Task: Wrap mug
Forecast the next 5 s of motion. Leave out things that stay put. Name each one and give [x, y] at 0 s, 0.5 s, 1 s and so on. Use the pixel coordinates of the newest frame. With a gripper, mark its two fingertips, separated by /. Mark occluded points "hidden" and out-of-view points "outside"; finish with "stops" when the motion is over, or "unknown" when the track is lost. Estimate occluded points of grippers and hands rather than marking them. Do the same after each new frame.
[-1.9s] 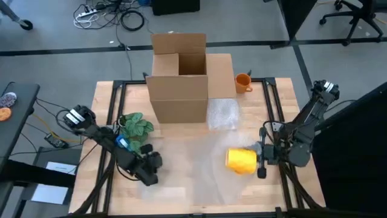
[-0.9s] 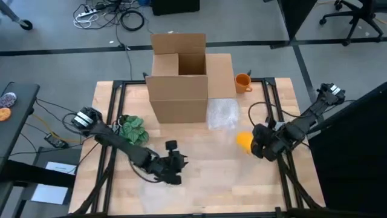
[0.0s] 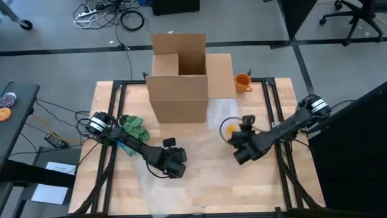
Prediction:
left gripper: [182, 155]/[183, 159] [186, 151]/[187, 154] [191, 150]/[192, 152] [192, 148]/[193, 151] [202, 146]/[203, 151] [213, 141]/[214, 147] [224, 133]/[225, 139] [233, 126]/[234, 132] stops
right gripper: [232, 136]/[230, 139] [233, 141]/[231, 143] [235, 136]/[232, 137] [239, 142]/[235, 142] [238, 150]/[235, 152] [238, 152]/[236, 156] [239, 149]/[236, 152] [240, 145]/[237, 148] [237, 142]/[234, 144] [235, 142]/[232, 144] [235, 147]/[232, 149]

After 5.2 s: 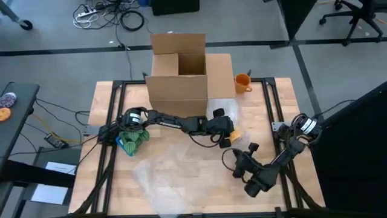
left gripper: [232, 128]/[233, 134] [231, 126]/[232, 131] [230, 124]/[232, 129] [229, 123]/[230, 128] [226, 124]/[227, 129] [223, 125]/[225, 130] [222, 124]/[224, 129] [221, 123]/[223, 128] [220, 124]/[223, 128] [221, 126]/[223, 130] [219, 133]/[220, 138]
right gripper: [236, 149]/[232, 151] [235, 146]/[231, 148] [234, 143]/[231, 145] [234, 142]/[231, 144] [235, 144]/[232, 146] [236, 145]/[233, 148] [234, 143]/[231, 146] [233, 140]/[230, 143] [237, 141]/[235, 146] [246, 145]/[244, 153] [245, 140]/[243, 148]

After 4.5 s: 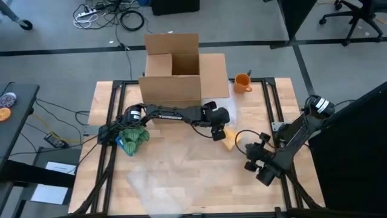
yellow mug: [230, 138] [229, 138] [228, 137] [227, 137] [221, 134] [213, 135] [213, 148] [216, 148] stops
clear bubble wrap sheet: [183, 172] [182, 172] [181, 171] [179, 169] [175, 169] [169, 170] [170, 177] stops
left gripper: [221, 126]/[223, 130] [219, 133]/[220, 138] [217, 141]/[218, 145] [216, 148]/[217, 151] [213, 151]/[214, 154] [211, 152]/[212, 155] [199, 143]/[202, 149] stops
right gripper: [246, 145]/[244, 153] [245, 140]/[243, 148] [244, 137]/[241, 145] [238, 138]/[235, 147] [230, 135]/[227, 143] [223, 135]/[221, 142] [223, 142]/[222, 146] [225, 143]/[223, 145] [223, 144]/[221, 145] [228, 146]/[226, 149] [230, 154]/[229, 159]

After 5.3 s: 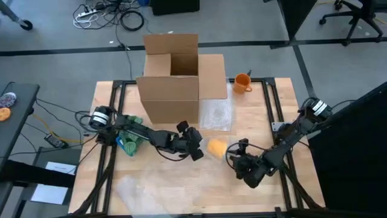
yellow mug: [218, 148] [216, 144] [212, 142] [212, 144] [212, 144] [211, 145] [211, 145] [211, 146] [212, 144] stops
right gripper: [227, 151]/[229, 157] [224, 142]/[222, 149] [219, 144]/[216, 150] [220, 149]/[218, 153] [219, 154]/[218, 158] [218, 155]/[217, 160] [217, 154]/[216, 159] [219, 155]/[217, 160] [219, 154]/[217, 158] [216, 153]/[214, 154] [216, 153]/[214, 154]

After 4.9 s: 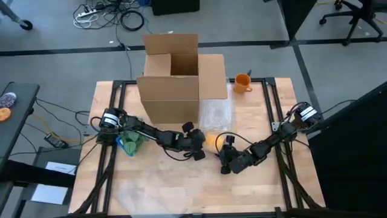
yellow mug: [214, 142] [214, 142] [214, 142] [214, 141] [214, 141] [215, 140] [214, 139] [213, 134] [213, 129] [211, 127] [208, 127]
clear bubble wrap sheet: [170, 177] [170, 177] [170, 177] [170, 177] [170, 177] [172, 176] [173, 175] [174, 173] [176, 171] stops
left gripper: [204, 137]/[206, 140] [204, 137]/[206, 140] [204, 137]/[206, 140] [204, 137]/[206, 140] [204, 137]/[206, 140] [204, 136]/[207, 140] [192, 134]/[194, 142] [187, 150]/[190, 155] [190, 154]/[192, 160] [194, 146]/[196, 152] [199, 122]/[200, 128]
right gripper: [216, 153]/[214, 154] [216, 152]/[214, 154] [215, 152]/[213, 154] [215, 152]/[213, 153] [215, 152]/[213, 153] [216, 150]/[214, 152] [218, 149]/[216, 151] [218, 145]/[216, 147] [217, 141]/[215, 143] [218, 135]/[216, 137] [216, 130]/[215, 133]

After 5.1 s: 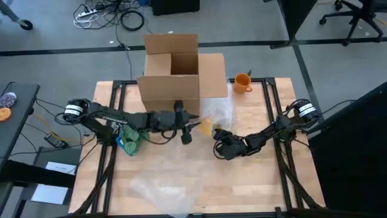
yellow mug: [207, 127] [206, 132] [204, 137] [202, 140] [199, 140] [197, 140] [194, 139] [191, 133] stops
clear bubble wrap sheet: [175, 168] [174, 169] [173, 170] [170, 172] [166, 171] [163, 169] [161, 168] [159, 167] stops
left gripper: [200, 117]/[201, 123] [201, 121]/[202, 129] [203, 126]/[203, 135] [201, 130]/[201, 136] [201, 131]/[200, 136] [199, 130]/[198, 135] [197, 131]/[196, 136] [195, 131]/[193, 135] [196, 133]/[195, 136] [194, 132]/[193, 136] [192, 131]/[191, 135]
right gripper: [215, 130]/[214, 132] [213, 135]/[212, 137] [211, 140]/[210, 142] [211, 141]/[210, 143] [211, 143]/[211, 145] [213, 149]/[214, 155] [212, 139]/[209, 146] [207, 136]/[206, 140] [201, 146]/[200, 148] [207, 145]/[206, 149] [213, 131]/[212, 137]

